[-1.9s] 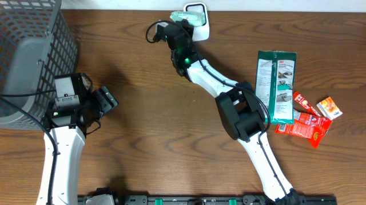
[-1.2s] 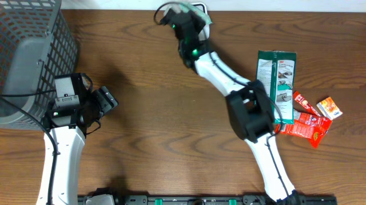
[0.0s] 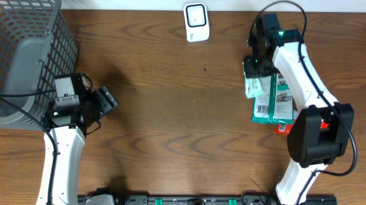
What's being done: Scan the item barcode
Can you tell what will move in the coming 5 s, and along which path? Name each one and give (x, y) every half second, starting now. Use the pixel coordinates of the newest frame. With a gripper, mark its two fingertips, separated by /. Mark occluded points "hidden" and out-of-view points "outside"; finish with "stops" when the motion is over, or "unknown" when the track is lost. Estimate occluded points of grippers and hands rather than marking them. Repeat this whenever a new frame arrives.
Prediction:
pale green wipes packet: (254, 80) (258, 93) stops
robot's right gripper: (254, 76)/(254, 76) (246, 86)/(272, 86) (249, 81)/(277, 81) (249, 81)/(277, 81) (249, 81)/(277, 81) (239, 70)/(271, 65) (250, 71)/(286, 64) (276, 87)/(319, 79) (274, 88)/(315, 83) (273, 108)/(311, 104) (266, 112)/(300, 108)

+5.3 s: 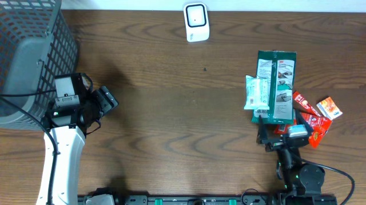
robot's left gripper: (92, 108)/(112, 94) (92, 108)/(112, 94) (92, 108)/(112, 94) (91, 109)/(111, 95) (72, 111)/(96, 95) (65, 107)/(92, 94) (57, 118)/(87, 109) (56, 117)/(87, 114) (67, 115)/(96, 115) (83, 116)/(108, 111) (92, 119)/(119, 116)

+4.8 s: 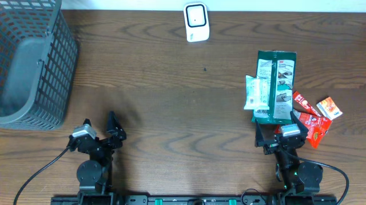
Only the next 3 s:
robot's left gripper: (88, 121)/(113, 115) (99, 118)/(126, 119) stops

